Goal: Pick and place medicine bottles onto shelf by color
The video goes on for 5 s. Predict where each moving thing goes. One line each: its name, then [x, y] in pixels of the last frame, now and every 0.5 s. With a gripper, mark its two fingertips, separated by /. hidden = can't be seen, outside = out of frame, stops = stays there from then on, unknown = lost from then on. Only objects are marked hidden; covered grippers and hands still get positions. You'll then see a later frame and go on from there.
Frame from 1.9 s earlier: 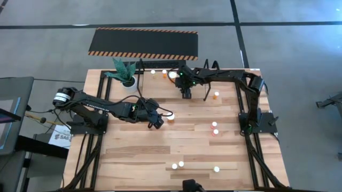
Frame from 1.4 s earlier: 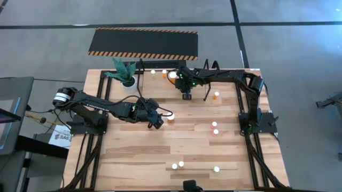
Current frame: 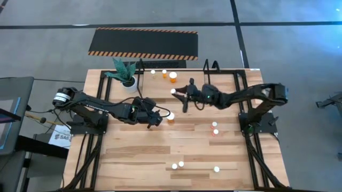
pink bottle with white cap: [174, 93] [173, 91] [171, 91] [172, 91] [172, 91] [173, 91] [169, 91] [165, 91] [164, 93] [178, 98] [187, 112]
robot's left gripper: [153, 104]/[159, 109] [151, 102]/[158, 108] [150, 103]/[157, 109] [149, 102]/[156, 109] [149, 102]/[156, 108] [149, 102]/[156, 108] [149, 102]/[156, 108] [148, 102]/[155, 108] [148, 103]/[154, 110] [165, 107]/[170, 115] [180, 112]/[183, 123]
robot's right gripper: [172, 95]/[173, 90] [171, 91]/[174, 88] [168, 91]/[171, 88] [168, 90]/[170, 87] [171, 91]/[173, 88] [171, 90]/[173, 87] [167, 90]/[169, 87] [162, 91]/[164, 88] [160, 94]/[163, 91] [179, 92]/[181, 89] [187, 117]/[187, 112]

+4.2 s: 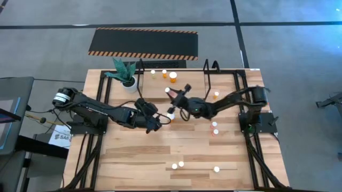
pink bottle with white cap: [168, 92] [184, 102] [190, 118] [185, 120] [180, 122] stops
robot's left gripper: [155, 106]/[161, 113] [170, 106]/[175, 114] [182, 115]/[185, 127] [184, 116]/[186, 127] [183, 116]/[186, 128] [184, 121]/[185, 125] stops
robot's right gripper: [167, 91]/[169, 88] [183, 105]/[184, 101] [189, 120]/[189, 114] [181, 125]/[180, 119] [179, 125]/[178, 120] [178, 126]/[178, 120] [178, 127]/[178, 119] [181, 128]/[180, 116] [178, 130]/[177, 118] [176, 130]/[175, 118] [176, 128]/[175, 119]

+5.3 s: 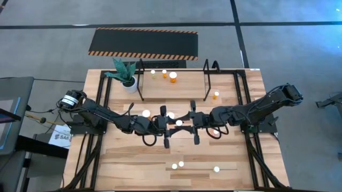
pink bottle with white cap: [179, 124] [179, 123] [182, 117] [187, 106] [190, 97] [181, 96] [178, 95] [180, 93] stops
robot's left gripper: [184, 123]/[185, 127] [184, 122]/[185, 126] [183, 118]/[185, 129] [174, 104]/[180, 115] [163, 103]/[170, 112] [160, 102]/[167, 111] [157, 101]/[165, 110] stops
robot's right gripper: [176, 126]/[175, 121] [176, 127]/[175, 121] [176, 121]/[176, 115] [187, 105]/[188, 100] [185, 97]/[187, 93] [176, 94]/[179, 91] [175, 90]/[179, 88] [176, 88]/[180, 87] [178, 88]/[182, 86] [178, 87]/[182, 86] [177, 89]/[182, 87]

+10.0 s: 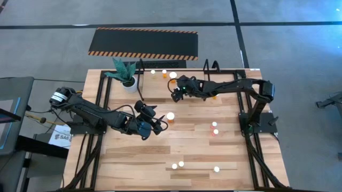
robot's right gripper: [174, 89]/[180, 85] [173, 92]/[179, 88] [174, 91]/[179, 86] [175, 90]/[179, 87] [176, 90]/[179, 87] [180, 81]/[183, 79] [179, 78]/[183, 76] stops

